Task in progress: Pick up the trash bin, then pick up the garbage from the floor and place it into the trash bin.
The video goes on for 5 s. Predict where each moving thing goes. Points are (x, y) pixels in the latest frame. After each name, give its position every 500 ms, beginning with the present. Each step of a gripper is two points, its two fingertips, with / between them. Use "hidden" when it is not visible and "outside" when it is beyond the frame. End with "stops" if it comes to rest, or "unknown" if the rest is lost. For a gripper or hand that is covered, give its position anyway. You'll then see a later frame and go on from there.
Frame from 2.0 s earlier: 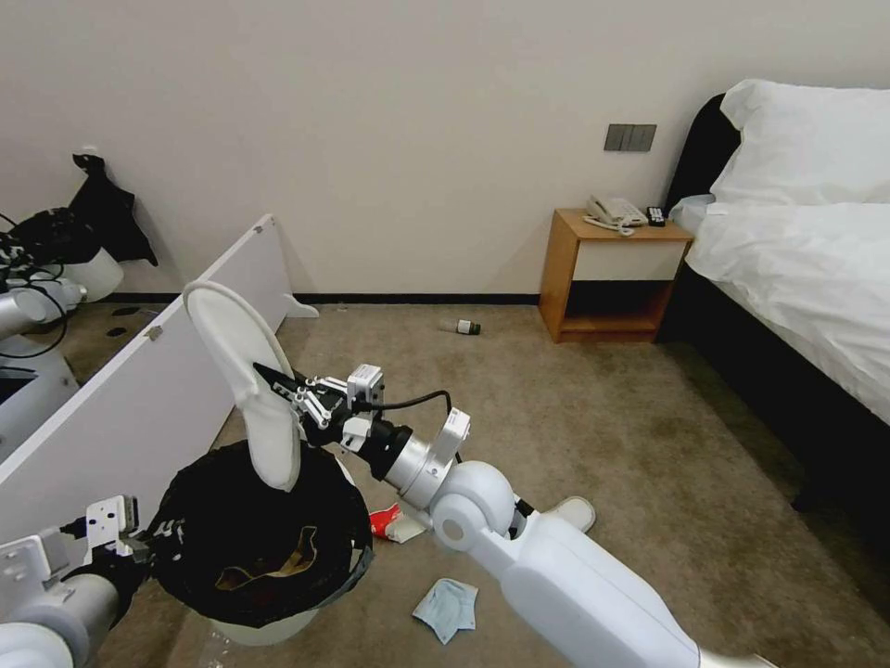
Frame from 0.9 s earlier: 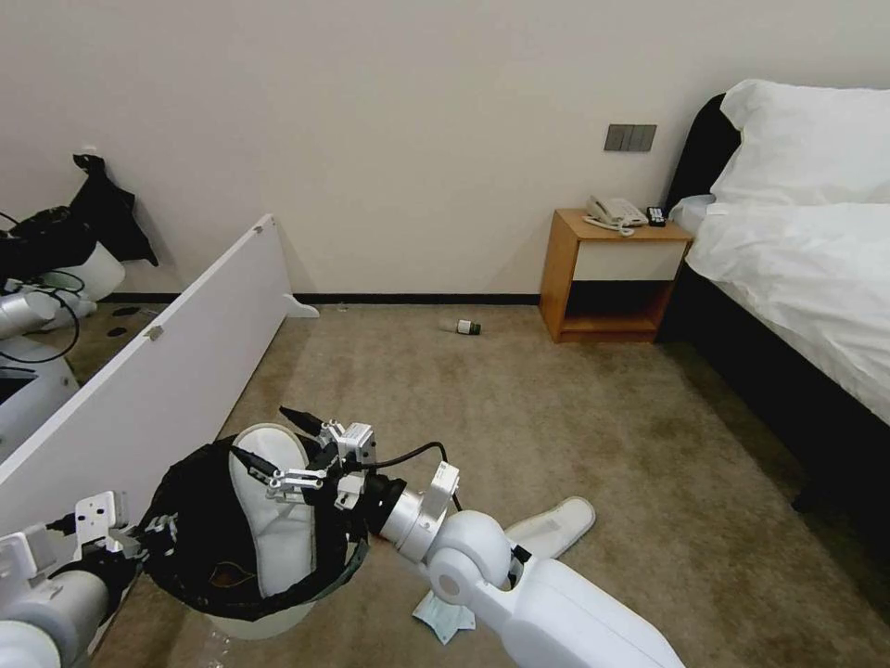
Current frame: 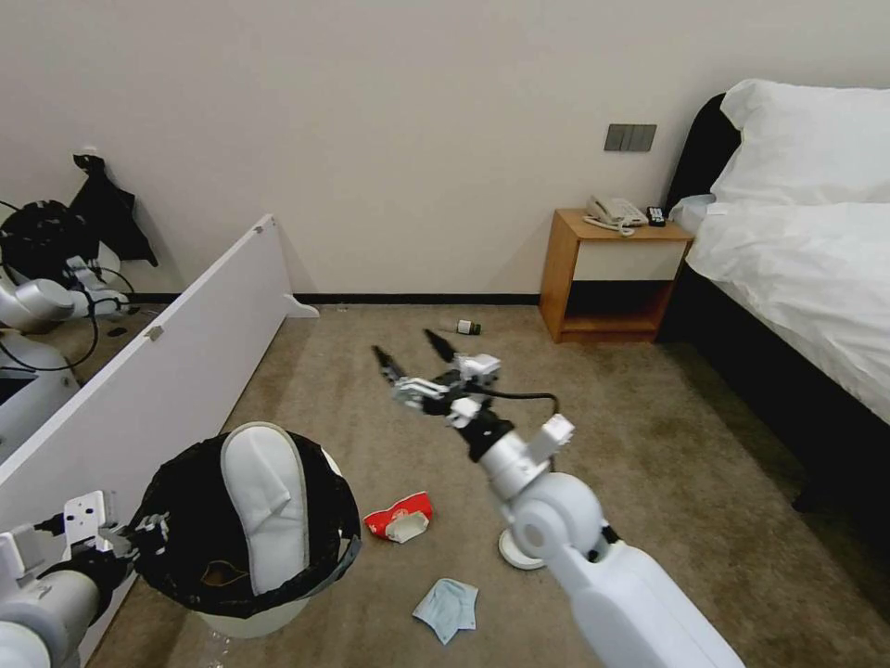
robot's right gripper: (419, 336)/(369, 354) (512, 360)/(463, 365) (515, 451)/(466, 460) (484, 521)/(436, 533) (503, 563)/(456, 575) (489, 568)/(443, 582) (487, 571)/(442, 588) (486, 573)/(443, 593) (477, 575)/(435, 597) (473, 574)/(432, 596) (465, 573)/(426, 594)

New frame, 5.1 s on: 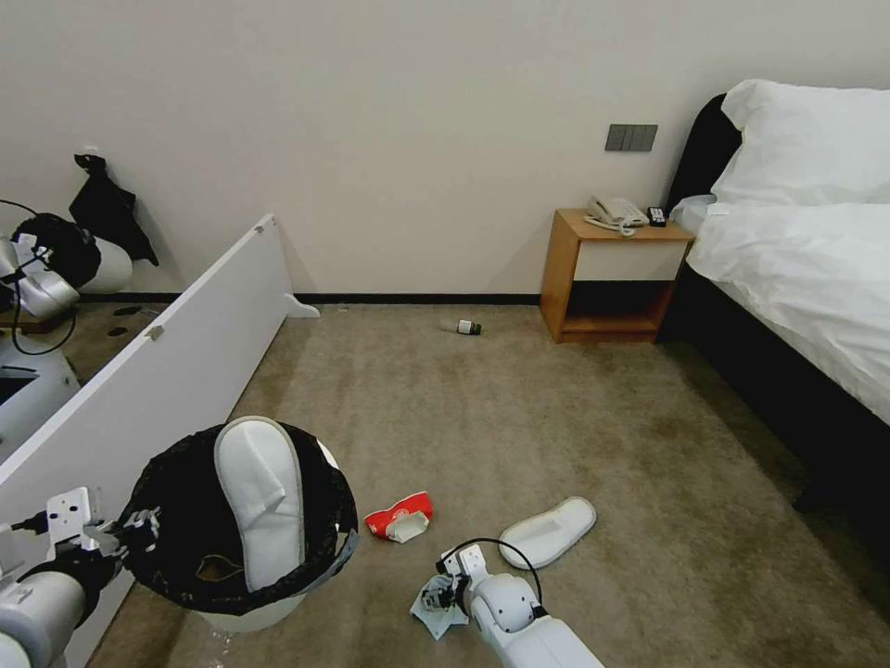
white slipper: (261, 507) (261, 507) (261, 507) (263, 510) (276, 518) (277, 518) (274, 516) stops
light blue face mask: (442, 605) (446, 603) (451, 578) (438, 494) (322, 378) (211, 416) (186, 458) (219, 479) (227, 503) (266, 548) (277, 557)
robot's left gripper: (156, 506)/(159, 505) (155, 506)/(158, 505) (154, 506)/(158, 505) (155, 509)/(159, 508) (173, 513)/(176, 512) stops
robot's right gripper: (463, 577)/(425, 596) (453, 583)/(438, 591) (447, 588)/(447, 588) (450, 480)/(450, 480) (296, 330)/(296, 330) (183, 376)/(183, 376) (178, 425)/(177, 425) (213, 447)/(213, 447) (241, 470)/(238, 474) (248, 473)/(210, 508) (260, 467)/(196, 529)

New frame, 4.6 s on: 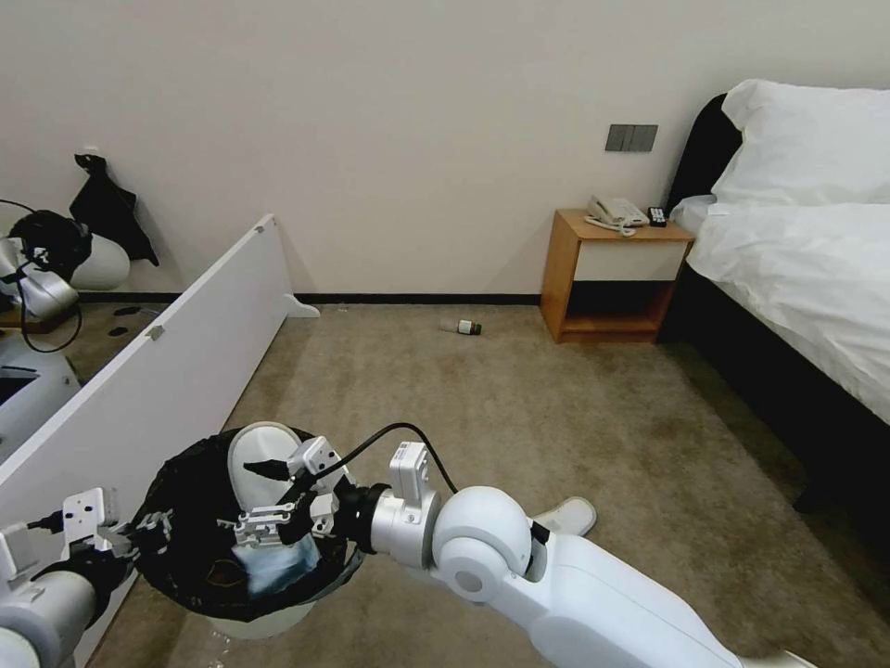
white trash bin with black liner: (250, 532) (252, 532) (254, 532) (247, 537) (238, 543) (230, 546) (222, 548) stops
white slipper: (273, 511) (274, 511) (276, 511) (269, 516) (259, 522) (250, 525) (240, 527) stops
light blue face mask: (275, 558) (277, 557) (279, 556) (270, 560) (258, 567) (249, 568) (240, 569) stops
white slipper: (547, 534) (547, 534) (547, 534) (547, 534) (547, 534) (548, 537) (549, 541) (550, 548) (551, 556) (553, 564) (555, 573)
robot's left gripper: (169, 508)/(172, 507) (170, 510)/(174, 508) (174, 510)/(177, 509) (180, 521)/(183, 520) (156, 520)/(160, 519) (127, 522)/(131, 520) stops
robot's right gripper: (250, 472)/(207, 513) (258, 467)/(194, 530) (384, 347)/(328, 379) (683, 394)/(616, 404) (807, 485)/(716, 484) (792, 519)/(705, 511) (782, 520)/(697, 513) (781, 516)/(697, 510) stops

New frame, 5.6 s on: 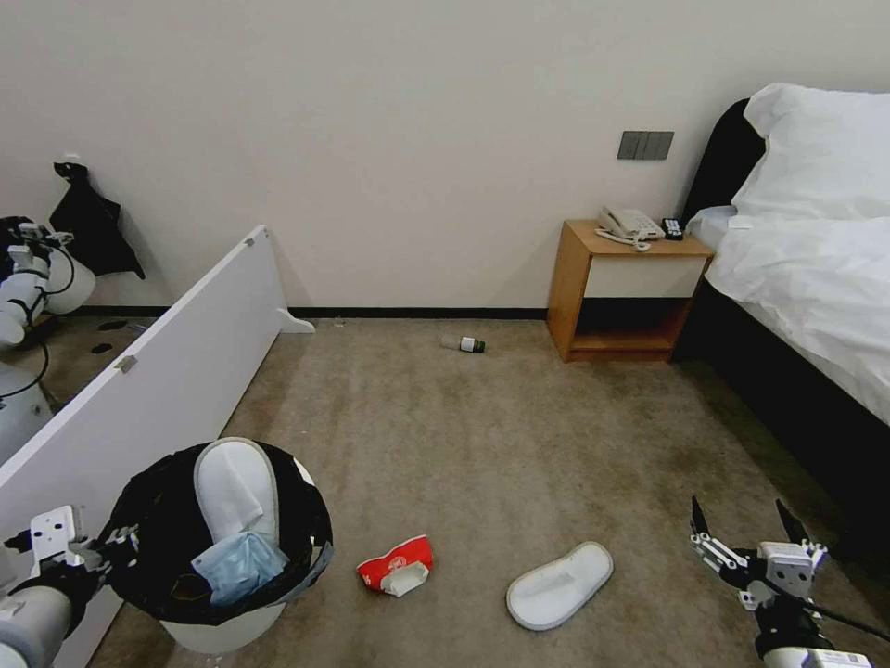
white slipper: (559, 587) (562, 605) stops
robot's right gripper: (780, 510)/(696, 504) (779, 508)/(695, 503) (707, 570)/(642, 550) (654, 601)/(598, 577) (611, 612)/(562, 586) (570, 610)/(525, 583) (572, 614)/(529, 582) (575, 623)/(534, 582) (576, 617)/(537, 575) (575, 609)/(546, 578) (571, 598)/(564, 591)

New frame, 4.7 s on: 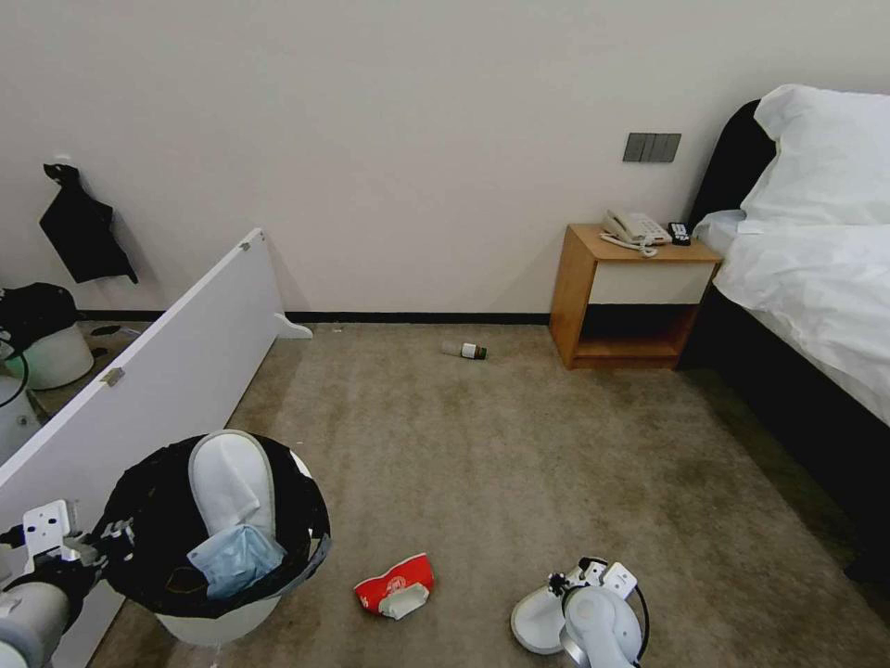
white trash bin with black liner: (217, 537) (218, 537) (220, 536) (232, 543) (244, 551) (256, 558) (264, 561) (264, 562) (268, 560) (267, 556) (266, 551)
white slipper: (235, 516) (236, 516) (238, 516) (250, 523) (263, 529) (275, 536) (282, 537) (282, 539) (286, 538) (285, 533) (285, 528)
light blue face mask: (236, 559) (238, 559) (239, 559) (250, 567) (261, 575) (273, 583) (280, 584) (280, 588) (283, 585) (283, 581) (281, 577)
white slipper: (565, 608) (566, 604) (577, 605) (555, 495) (533, 385) (510, 276) (352, 237) (261, 305) (234, 381) (230, 451) (229, 499)
robot's left gripper: (127, 517)/(131, 515) (128, 516)/(131, 514) (129, 516)/(133, 515) (134, 516)/(138, 515) (143, 520)/(146, 519) (170, 530)/(174, 529) (183, 532)/(186, 531) (183, 532)/(186, 531) (186, 531)/(189, 530) (186, 528)/(189, 527) (184, 523)/(187, 522)
robot's right gripper: (573, 602)/(554, 582) (572, 599)/(572, 598) (587, 603)/(587, 603) (612, 560)/(611, 560) (620, 508)/(620, 508) (563, 313)/(563, 313) (389, 281)/(389, 281) (286, 334)/(286, 334) (265, 405)/(264, 405) (263, 464)/(263, 464) (261, 513)/(261, 513)

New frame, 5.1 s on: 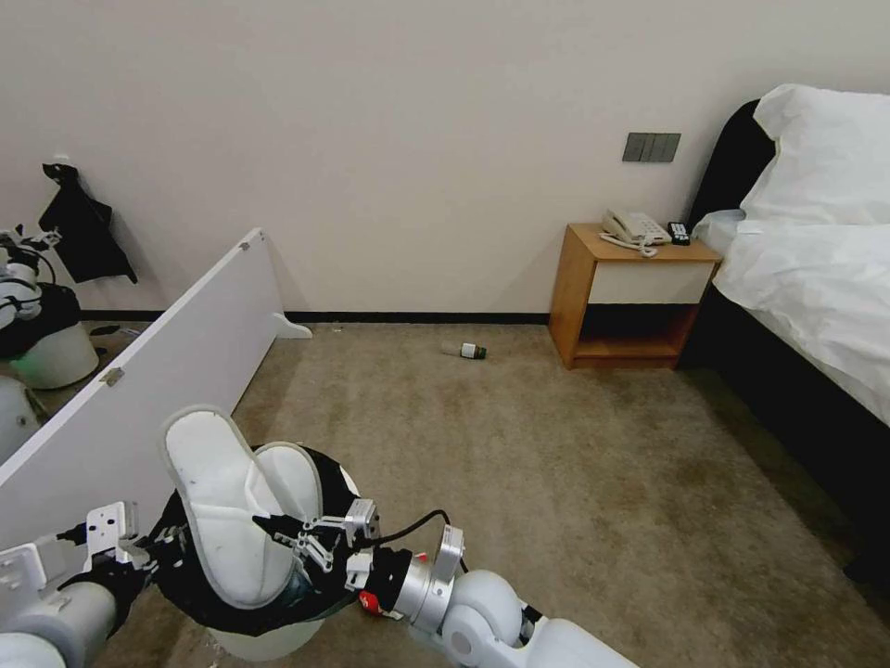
white trash bin with black liner: (266, 550) (266, 550) (266, 550) (266, 552) (265, 555) (263, 557) (266, 553) (263, 549) (259, 548) (247, 552) (233, 558)
white slipper: (285, 527) (285, 527) (286, 527) (286, 529) (286, 532) (286, 535) (287, 532) (285, 527) (280, 526) (267, 530) (251, 536)
light blue face mask: (281, 576) (281, 576) (281, 576) (280, 580) (278, 587) (277, 591) (278, 586) (277, 581) (274, 580) (261, 583) (246, 587)
white slipper: (228, 508) (238, 515) (246, 502) (251, 503) (255, 518) (258, 524) (257, 521) (254, 517) (250, 517) (238, 520) (222, 525)
robot's left gripper: (184, 522)/(187, 521) (183, 522)/(186, 521) (186, 521)/(189, 520) (187, 520)/(190, 519) (187, 519)/(190, 517) (188, 517)/(191, 516) (186, 516)/(189, 515) (182, 517)/(185, 516) (180, 518)/(183, 517) (164, 520)/(167, 519) (148, 532)/(151, 531)
robot's right gripper: (260, 521)/(260, 521) (265, 533)/(265, 533) (272, 515)/(272, 515) (273, 510)/(273, 511) (277, 533)/(277, 533) (281, 542)/(281, 542) (289, 515)/(265, 544) (312, 488)/(268, 547) (359, 464)/(318, 525) (473, 369)/(427, 399) (625, 437)/(569, 446)

